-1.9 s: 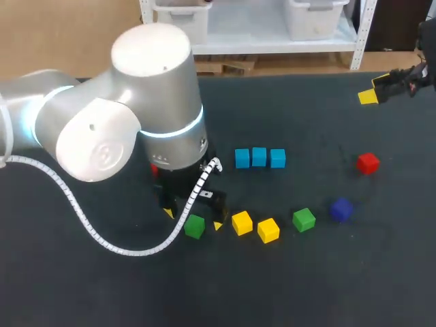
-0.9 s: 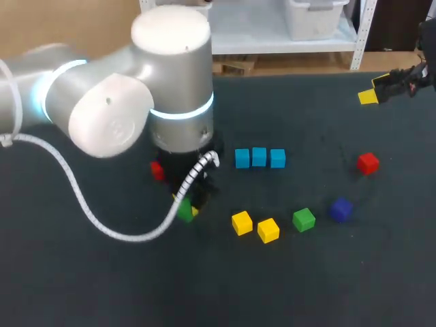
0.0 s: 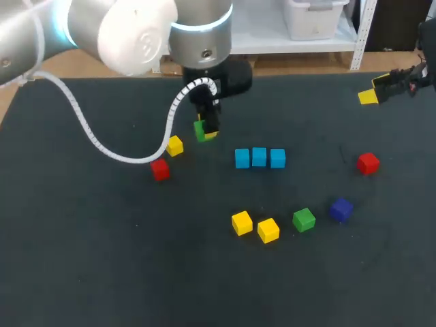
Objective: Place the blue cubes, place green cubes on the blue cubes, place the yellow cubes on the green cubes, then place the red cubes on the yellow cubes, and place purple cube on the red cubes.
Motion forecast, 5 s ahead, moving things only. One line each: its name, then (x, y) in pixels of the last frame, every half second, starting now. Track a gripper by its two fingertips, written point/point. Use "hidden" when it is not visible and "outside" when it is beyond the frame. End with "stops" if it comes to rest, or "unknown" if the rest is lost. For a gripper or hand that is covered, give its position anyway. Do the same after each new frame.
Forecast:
green cube: (203, 131) (222, 131) (239, 133) (246, 138) (247, 143) (247, 146) stops
robot's left gripper: (205, 123)/(209, 134) (226, 123)/(227, 133) (244, 125)/(245, 135) (251, 132)/(251, 141) (250, 139)/(251, 148) (253, 140)/(253, 149) (253, 140)/(253, 152) (252, 131)/(253, 149) (242, 102)/(248, 127) (204, 80)/(223, 104) (153, 87)/(186, 108)

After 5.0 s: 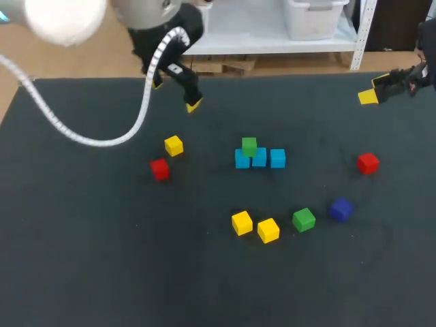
robot's left gripper: (156, 86)/(188, 107) (120, 112)/(160, 124) (106, 102)/(147, 111) (108, 83)/(149, 95) stops
robot's right gripper: (361, 99)/(374, 86) (361, 99)/(374, 86) (361, 99)/(374, 86) (361, 99)/(374, 86) (361, 99)/(374, 86) (358, 107)/(370, 92) (327, 167)/(328, 139) (327, 233)/(313, 197) (311, 233)/(291, 199) (310, 232)/(292, 202) (307, 225)/(298, 210)

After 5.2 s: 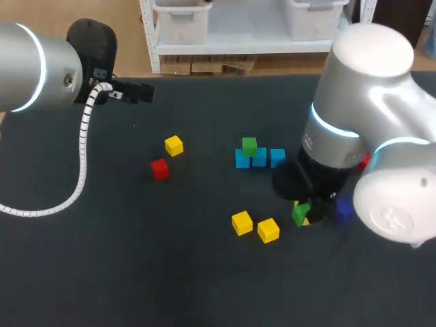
green cube: (302, 215) (286, 182) (274, 159) (272, 152) (273, 151) (271, 151) stops
robot's right gripper: (306, 223)/(300, 210) (290, 182)/(286, 170) (275, 165)/(272, 155) (274, 159)/(272, 149) (276, 158)/(274, 148) (273, 158)/(271, 148) (272, 157)/(271, 146) (272, 155)/(271, 145) (272, 154)/(271, 144) (273, 158)/(271, 143) (273, 154)/(271, 140)

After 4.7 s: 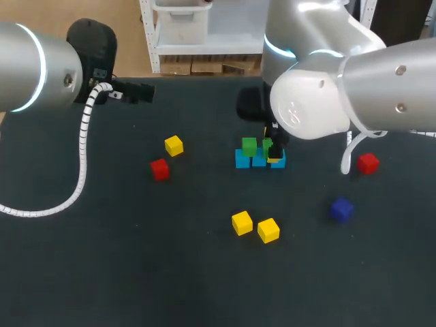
robot's right gripper: (273, 161)/(270, 138) (273, 154)/(271, 141) (272, 153)/(271, 141) (273, 152)/(272, 142) (273, 155)/(272, 140) (276, 160)/(272, 130) (291, 165)/(281, 133) (287, 211)/(273, 177) (271, 223)/(256, 188) (256, 246)/(240, 209) (248, 240)/(235, 209)

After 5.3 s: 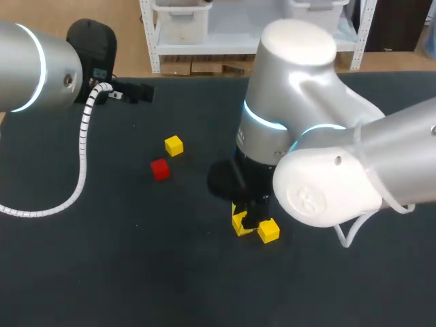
yellow cube: (242, 223) (249, 201) (252, 178) (256, 155) (258, 144) (259, 141) (260, 138) stops
robot's right gripper: (244, 231)/(237, 216) (250, 206)/(246, 194) (257, 157)/(256, 146) (253, 151)/(253, 140) (259, 147)/(259, 137) (259, 144)/(258, 134) (258, 141)/(258, 131) (259, 141)/(259, 131) (260, 141)/(259, 130) (260, 148)/(259, 119) (273, 158)/(269, 127)

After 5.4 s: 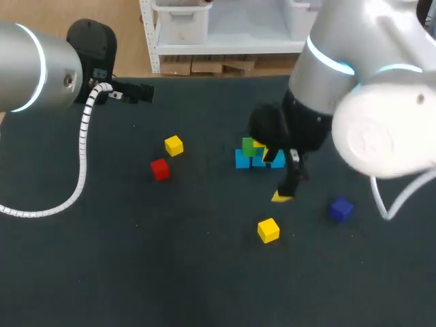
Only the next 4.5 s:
yellow cube: (268, 231) (268, 231) (268, 231) (275, 225) (280, 195) (285, 159) (281, 148) (279, 141) (278, 139) (277, 137)
robot's right gripper: (278, 196)/(269, 160) (281, 236)/(269, 198) (275, 248)/(261, 212) (272, 233)/(268, 221) (290, 195)/(287, 183) (285, 164)/(284, 152) (280, 149)/(280, 138) (280, 142)/(279, 131) stops

